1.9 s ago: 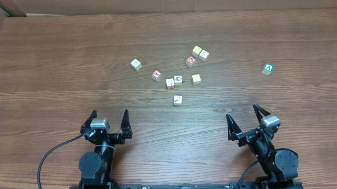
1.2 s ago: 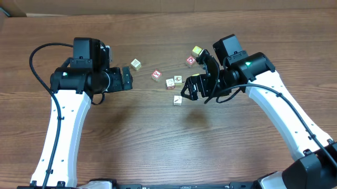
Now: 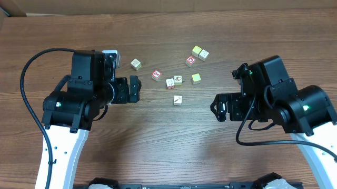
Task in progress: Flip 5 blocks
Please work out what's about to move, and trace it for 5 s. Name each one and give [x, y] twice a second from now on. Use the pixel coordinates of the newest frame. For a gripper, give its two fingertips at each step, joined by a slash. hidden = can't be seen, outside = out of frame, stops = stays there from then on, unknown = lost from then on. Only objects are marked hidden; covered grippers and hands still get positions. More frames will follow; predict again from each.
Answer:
white block with hammer picture: [178, 100] [178, 100] [178, 100] [178, 100] hidden hidden hidden hidden hidden [202, 142] [203, 141]
robot's left gripper: [109, 85]/[138, 84] [110, 87]/[139, 86] [124, 89]/[149, 88] [134, 87]/[157, 86] [134, 87]/[157, 85] [134, 86]/[157, 85] [134, 86]/[157, 86] [133, 94]/[156, 93] [132, 97]/[156, 95] stops
robot's right gripper: [212, 109]/[240, 106] [210, 109]/[237, 107] [198, 106]/[222, 107] [188, 103]/[208, 102] [169, 105]/[187, 102] [171, 102]/[182, 102] [182, 105]/[187, 105] [202, 110]/[208, 110] [207, 133]/[212, 134] [201, 143]/[206, 144] [198, 141]/[206, 142]

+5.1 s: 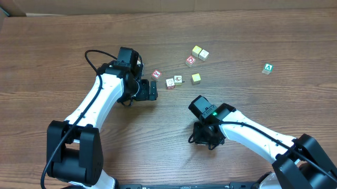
block with red letter face: [156, 75] [156, 75] [156, 75] hidden hidden hidden [153, 80] [155, 85] hidden hidden hidden
robot's left gripper: [132, 98]/[156, 96] [132, 98]/[156, 96] [141, 93]/[157, 93] [151, 82]/[166, 83] [151, 74]/[163, 76] [151, 78]/[162, 80] [156, 76]/[157, 76] [153, 81]/[154, 81] [167, 122]/[168, 122] [184, 133]/[186, 133] [190, 140]/[192, 140]
robot's right gripper: [198, 141]/[206, 141] [198, 139]/[209, 140] [201, 105]/[214, 108] [218, 113]/[232, 115] [221, 119]/[236, 121] [221, 120]/[236, 122] [221, 120]/[236, 122] [223, 123]/[238, 125] [224, 125]/[240, 127] stops

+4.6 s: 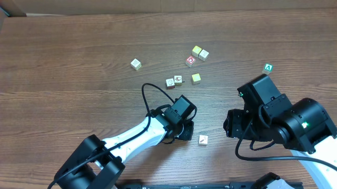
block with red letter face: hidden hidden hidden [188, 144] [186, 144] [187, 144] [189, 143] [192, 141] [195, 139] [196, 138] [196, 135]
robot's left gripper: [186, 133]/[188, 133] [190, 141]/[192, 141] [188, 139]/[196, 140] [181, 137]/[189, 137] [164, 141]/[164, 141] [175, 148]/[175, 148] [184, 149]/[184, 149] [187, 148]/[187, 148] [190, 148]/[190, 148] [193, 147]/[193, 147] [193, 151]/[193, 151]

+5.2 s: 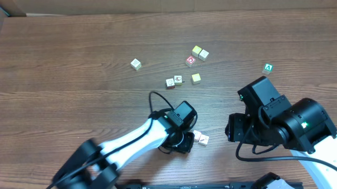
white picture block with red side: [170, 83] [170, 83] [171, 85] [171, 84] [175, 88] [174, 88] [172, 91] [178, 104] [179, 122] hidden hidden
robot's left gripper: [187, 150]/[188, 151] [158, 98]/[171, 99] [166, 80]/[181, 80] [166, 80]/[182, 80] [169, 87]/[183, 84] [168, 86]/[180, 84] [172, 89]/[176, 89] [171, 101]/[175, 102] [182, 123]/[185, 124] [179, 134]/[182, 135] [185, 138]/[188, 139]

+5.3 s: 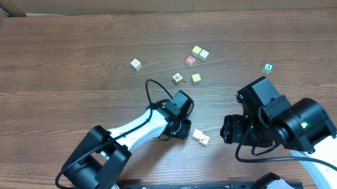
robot's left gripper: [181, 133]/[185, 134] [181, 129]/[187, 130] [181, 131]/[192, 134] [177, 115]/[186, 117] [171, 123]/[172, 123] [179, 128]/[180, 129] [180, 132]/[181, 132] [162, 117]/[169, 117] [140, 73]/[158, 72] [133, 72]/[150, 66] [130, 69]/[144, 59]
robot's right gripper: [222, 134]/[242, 136] [222, 134]/[242, 136] [222, 134]/[242, 136] [219, 130]/[238, 133] [226, 140]/[226, 140] [223, 138]/[223, 138] [217, 133]/[217, 133] [209, 125]/[209, 125] [206, 122]/[214, 124] [202, 124]/[216, 125] [204, 129]/[218, 130]

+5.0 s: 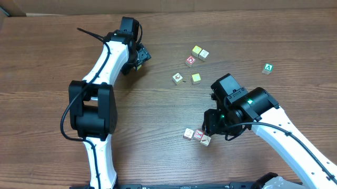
white patterned block with yellow side: [136, 65] [137, 68] [143, 75] [151, 83] hidden hidden hidden hidden hidden [180, 133] [180, 133]
robot's left gripper: [130, 69]/[144, 59] [135, 69]/[139, 66] [138, 75]/[141, 74] [155, 105]/[158, 105] [167, 132]/[170, 133] [173, 132]/[176, 133] [178, 135]/[181, 136] [176, 134]/[183, 137] [173, 135]/[183, 138] [166, 98]/[180, 100] [173, 77]/[185, 76]

